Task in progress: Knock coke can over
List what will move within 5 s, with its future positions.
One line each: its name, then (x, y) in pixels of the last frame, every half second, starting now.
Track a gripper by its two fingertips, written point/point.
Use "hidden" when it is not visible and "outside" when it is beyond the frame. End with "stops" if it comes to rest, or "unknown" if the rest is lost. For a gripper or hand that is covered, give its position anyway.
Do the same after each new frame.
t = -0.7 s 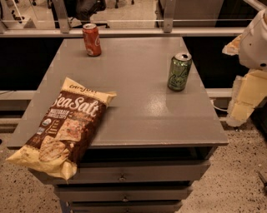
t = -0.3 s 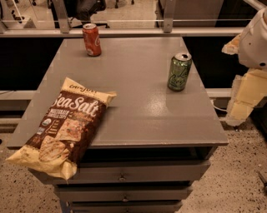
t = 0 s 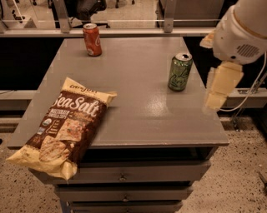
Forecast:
robot gripper: (208, 111)/(202, 44) (167, 94)/(168, 32) (152, 87)/(157, 27) (142, 83)/(150, 25) (116, 72)/(126, 23) (94, 62)/(105, 22) (83, 59)/(92, 21) (79, 56)/(90, 22) (79, 52)/(90, 22) (81, 48)/(90, 25) (84, 42)/(88, 33)

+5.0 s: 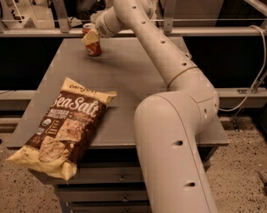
red coke can: (92, 40) (100, 41) (108, 42) (117, 46) (126, 53) (129, 57) (127, 60) (124, 61) (122, 63) (120, 64) (120, 64)
robot gripper: (84, 42)/(88, 33) (93, 44)/(95, 34) (101, 45)/(103, 35) (111, 51)/(113, 40) (121, 58)/(122, 47) (125, 64)/(126, 52) (122, 67)/(123, 54) (120, 69)/(121, 56) (119, 74)/(120, 53) (121, 77)/(122, 49) (132, 67)/(133, 36)

